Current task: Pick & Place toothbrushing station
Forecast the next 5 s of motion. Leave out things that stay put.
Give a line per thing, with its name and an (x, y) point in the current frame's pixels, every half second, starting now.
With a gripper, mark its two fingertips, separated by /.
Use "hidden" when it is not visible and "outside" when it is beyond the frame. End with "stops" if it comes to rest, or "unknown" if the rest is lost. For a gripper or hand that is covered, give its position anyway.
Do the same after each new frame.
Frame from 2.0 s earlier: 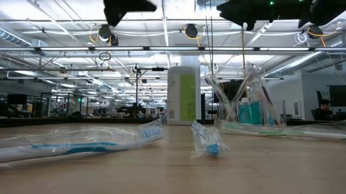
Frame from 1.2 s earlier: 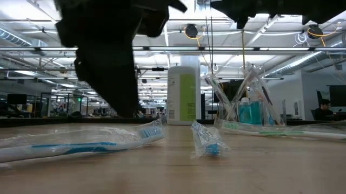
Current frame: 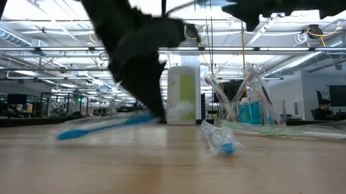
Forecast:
wrapped blue toothbrush: (122, 122) (152, 29) (159, 23) (164, 19) (167, 22) (174, 33) (181, 44) (197, 60) (216, 77) (226, 89) (227, 97)
robot's left gripper: (159, 120)/(160, 120) (167, 8)/(169, 7) (176, 1)/outside outside outside (184, 1)/outside (174, 17)/(181, 13) (153, 7)/(160, 2) (139, 4)/(144, 1) (139, 17)/(145, 17) (133, 22)/(139, 22)
robot's right gripper: outside/(223, 9) (224, 10)/(220, 20) outside/(196, 3) outside outside outside (178, 17)/(178, 18) (206, 39)/(206, 39) (215, 61)/(216, 61) (220, 72)/(221, 72) (219, 85)/(221, 85)

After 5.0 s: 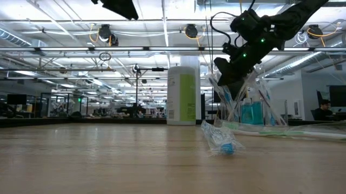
wrapped green toothbrush: (284, 130) (284, 130) (284, 130) (284, 130) (284, 130) (284, 130) (284, 130) (283, 130) (276, 117) (267, 87) (268, 64)
robot's left gripper: (133, 21)/(139, 22) (129, 26)/(134, 27) (129, 26)/(135, 27) (129, 26)/(134, 27) (129, 26)/(134, 27) (129, 26)/(134, 27) (128, 26)/(134, 27) (128, 27)/(134, 28) (128, 28)/(133, 30) (131, 27)/(135, 27) (128, 29)/(131, 30)
robot's right gripper: (219, 84)/(221, 84) (220, 64)/(226, 65) (216, 63)/(220, 63) (220, 77)/(223, 76) (215, 49)/(218, 50) (212, 33)/(211, 38) (247, 96)/(244, 100) (249, 135)/(248, 135) (241, 134)/(241, 134) (223, 50)/(223, 50) (261, 52)/(261, 52)

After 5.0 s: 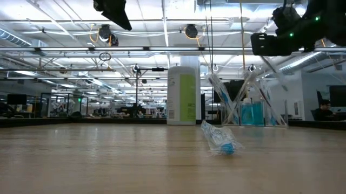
wrapped green toothbrush: (268, 64) (266, 80) (265, 94) (267, 98) (268, 100) stops
robot's left gripper: (128, 29)/(131, 30) (128, 30)/(131, 31) (127, 31)/(131, 32) (127, 31)/(131, 32) (127, 31)/(131, 32) (128, 31)/(132, 32) (129, 31)/(132, 31) (134, 35)/(137, 31) (155, 34)/(159, 20) (184, 99)/(193, 89) (182, 126)/(194, 123)
robot's right gripper: (261, 52)/(261, 52) (255, 62)/(255, 62) (261, 73)/(261, 73) (265, 80)/(265, 80) (262, 82)/(265, 82) (267, 64)/(273, 64) (245, 22)/(250, 21) (236, 6)/(242, 6) (235, 2)/(237, 6) (254, 76)/(253, 81) (253, 98)/(254, 103)

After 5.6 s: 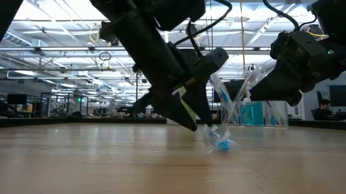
wrapped blue toothbrush: (220, 138) (219, 138) (218, 138) (216, 134) (208, 114) (200, 93) (217, 39) (219, 53) (224, 74) (227, 87) (227, 94)
robot's left gripper: (195, 127)/(209, 122) (207, 119)/(221, 113) (199, 130)/(213, 125) (203, 134)/(212, 131) (206, 131)/(206, 131) (207, 71)/(208, 70) (213, 20)/(214, 20) (215, 32)/(215, 32) (223, 47)/(223, 47) (221, 64)/(221, 64) (228, 77)/(228, 78)
robot's right gripper: (250, 93)/(251, 98) (251, 94)/(251, 99) (251, 94)/(251, 99) (251, 94)/(251, 99) (251, 94)/(251, 99) (271, 112)/(269, 116) (265, 114)/(264, 118) (258, 118)/(258, 121) (256, 122)/(257, 125) stops

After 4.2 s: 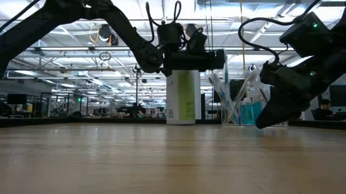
wrapped blue toothbrush: (227, 82) (227, 91) (228, 96) (229, 96) stops
wrapped orange toothbrush: hidden hidden hidden hidden hidden hidden hidden hidden hidden (341, 127) (280, 94)
robot's left gripper: (224, 59)/(224, 59) (224, 70)/(224, 70) (225, 84)/(225, 84) (224, 87)/(226, 88) (213, 86)/(218, 88) (195, 43)/(198, 40) (176, 56)/(178, 53) (173, 68)/(175, 66) (174, 67)/(176, 64) stops
robot's right gripper: (256, 124)/(258, 126) (256, 124)/(258, 127) (256, 124)/(258, 127) (256, 124)/(258, 127) (242, 106)/(242, 109) (239, 74)/(240, 80) (310, 79)/(315, 83) outside outside outside (270, 78)/(270, 78)

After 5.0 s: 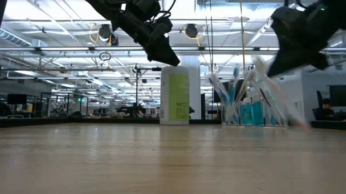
wrapped orange toothbrush: (280, 94) (266, 66) (266, 75) (269, 91) (269, 96) stops
robot's left gripper: (177, 65)/(178, 63) (178, 64)/(179, 62) (179, 64)/(180, 61) (180, 62)/(181, 59) (179, 63)/(181, 61) (159, 48)/(160, 44) (129, 10)/(129, 5) (109, 27)/(108, 20) (90, 9)/outside outside outside
robot's right gripper: (270, 78)/(270, 78) (259, 48)/(259, 48) (269, 49)/(269, 49) (269, 83)/(269, 83) (268, 87)/(268, 87) (262, 70)/(266, 71) (243, 11)/(243, 16) (231, 9)/(231, 13) (229, 8)/(229, 11) (229, 4)/(229, 9) (227, 14)/(226, 18)

